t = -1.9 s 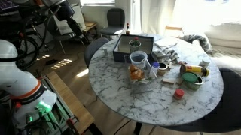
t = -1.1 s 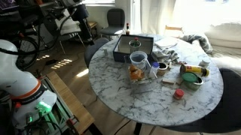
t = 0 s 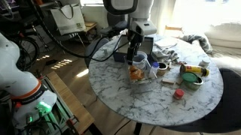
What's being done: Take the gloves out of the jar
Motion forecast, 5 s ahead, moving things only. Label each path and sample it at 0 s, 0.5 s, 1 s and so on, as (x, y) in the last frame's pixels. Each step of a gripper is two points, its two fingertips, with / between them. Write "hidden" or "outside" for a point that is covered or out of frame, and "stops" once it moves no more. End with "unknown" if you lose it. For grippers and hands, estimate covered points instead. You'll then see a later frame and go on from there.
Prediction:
gripper: (130, 65)/(134, 56) (131, 63)/(136, 55) (132, 58)/(140, 50) (135, 61)/(143, 53) (134, 63)/(142, 54) (136, 63)/(145, 55) (140, 61)/(146, 55) (143, 62)/(147, 58) (143, 61)/(147, 58) (143, 61)/(146, 58) (144, 59)/(145, 58)

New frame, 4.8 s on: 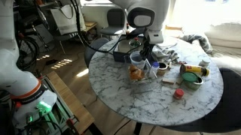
white-framed sunglasses: (145, 69) (144, 66) (143, 61) (149, 58) (154, 54) (166, 61) (167, 71) (165, 79) (163, 86) (160, 92) (159, 94)
gripper: (144, 60)/(146, 58) (144, 58)/(145, 58) (145, 54)/(146, 53) (147, 45)/(148, 44) (156, 46)/(157, 45) (171, 52)/(172, 51) (171, 63)/(172, 62) (165, 73)/(166, 73) (165, 85)/(166, 85) (165, 86)/(168, 86) (158, 76)/(168, 76)

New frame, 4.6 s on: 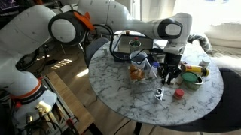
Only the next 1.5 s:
gripper: (163, 84)/(168, 85) (158, 73)/(170, 74) (170, 64)/(183, 60) (171, 51)/(178, 43)

